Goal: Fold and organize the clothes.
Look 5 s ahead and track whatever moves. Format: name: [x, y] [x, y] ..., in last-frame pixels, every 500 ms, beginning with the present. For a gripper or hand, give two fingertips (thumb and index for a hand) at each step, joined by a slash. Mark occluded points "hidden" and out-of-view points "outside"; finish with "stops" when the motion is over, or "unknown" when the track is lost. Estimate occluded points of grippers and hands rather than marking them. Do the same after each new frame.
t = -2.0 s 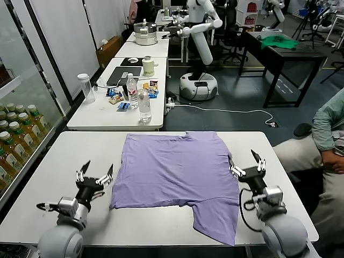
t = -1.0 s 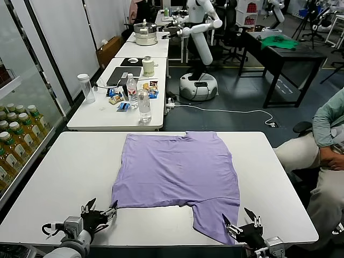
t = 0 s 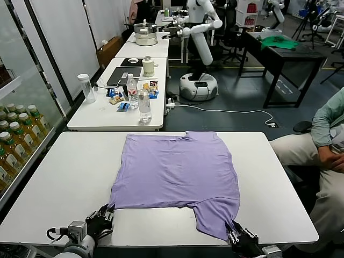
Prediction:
purple T-shirt: [181, 176] [180, 180] [179, 181] [177, 176] [176, 174] [176, 174] [176, 174] [176, 175] [174, 179] [173, 186] [172, 193]
robot's left gripper: [108, 206]/[113, 206] [106, 207]/[108, 207] [93, 215]/[94, 215] [99, 194]/[100, 194] [106, 182]/[107, 182] [104, 175]/[111, 176] [94, 184]/[113, 186] [100, 196]/[113, 197] [106, 198]/[108, 198] [97, 216]/[100, 216] [78, 197]/[96, 198]
robot's right gripper: [231, 223]/[225, 225] [234, 219]/[232, 220] [237, 216]/[235, 217] [232, 196]/[231, 196] [229, 186]/[228, 186] [229, 184]/[222, 186] [245, 191]/[226, 194] [237, 203]/[224, 204] [232, 204]/[231, 205] [239, 215]/[236, 215] [248, 192]/[233, 194]

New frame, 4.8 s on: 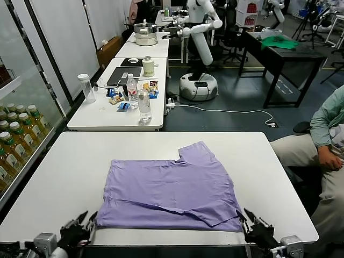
purple T-shirt: [172, 193] [172, 193] [172, 193] [172, 193] [172, 193] [172, 193] [172, 193] [171, 193] [170, 198] [170, 201] [170, 203]
robot's left gripper: [83, 210]/[95, 211] [80, 180]/[102, 181] [91, 162]/[111, 164] [100, 159]/[118, 161] [100, 159]/[117, 161] [107, 161]/[117, 162] [111, 160]/[112, 160] [107, 163]/[108, 163] [106, 173]/[107, 173] [107, 179]/[108, 179] [102, 186]/[105, 187]
robot's right gripper: [245, 208]/[235, 210] [241, 164]/[220, 167] [218, 138]/[200, 139] [213, 142]/[196, 142] [210, 143]/[194, 142] [206, 143]/[197, 143] [201, 138]/[200, 138] [211, 141]/[209, 141] [223, 156]/[222, 156] [233, 168]/[231, 168] [234, 179]/[228, 180]

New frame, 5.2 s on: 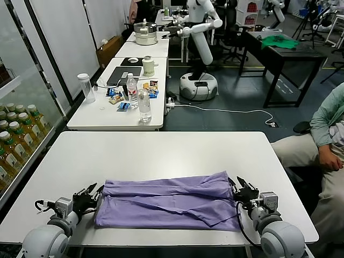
purple T-shirt: [170, 204] [170, 204] [170, 204] [170, 204] [146, 200] [121, 197] [129, 197] [137, 197] [137, 197] [137, 197] [114, 195]
human hand: [337, 157]/[341, 166] [337, 154]/[340, 162] [336, 150]/[340, 159] [336, 147]/[340, 156] stops
robot's left gripper: [95, 184]/[103, 186] [95, 188]/[115, 190] [102, 195]/[116, 195] [109, 196]/[111, 196] [52, 180]/[54, 180] [93, 172]/[95, 172] [144, 175]/[147, 175] [117, 173]/[134, 174] [95, 193]/[117, 192] [104, 196]/[113, 195] [82, 185]/[83, 185]
robot's right gripper: [238, 178]/[227, 180] [246, 180]/[225, 183] [246, 183]/[224, 186] [245, 184]/[223, 187] [247, 185]/[225, 188] stops

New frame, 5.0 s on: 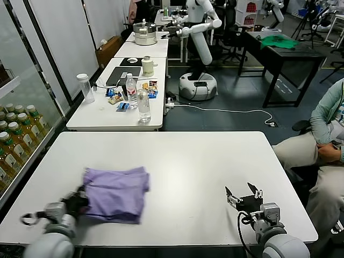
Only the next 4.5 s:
purple T-shirt: [114, 195] [58, 184] [125, 186] [141, 197] [141, 197] [141, 197] [141, 196] [173, 188] [177, 189] [177, 189]
robot's left gripper: [82, 185]/[83, 185] [52, 162]/[54, 162] [138, 173]/[142, 174] [132, 157]/[151, 163] [72, 154]/[100, 158] [60, 157]/[89, 160] [58, 160]/[87, 162] [60, 160]/[88, 162] [62, 162]/[90, 164] [65, 159]/[92, 162]
robot's right gripper: [247, 185]/[225, 189] [247, 185]/[225, 189] [248, 186]/[226, 190] [244, 183]/[222, 187] [196, 187]/[176, 193] [178, 198]/[161, 201] [173, 197]/[168, 198] [198, 175]/[197, 175] [227, 160]/[215, 163] [257, 143]/[234, 149]

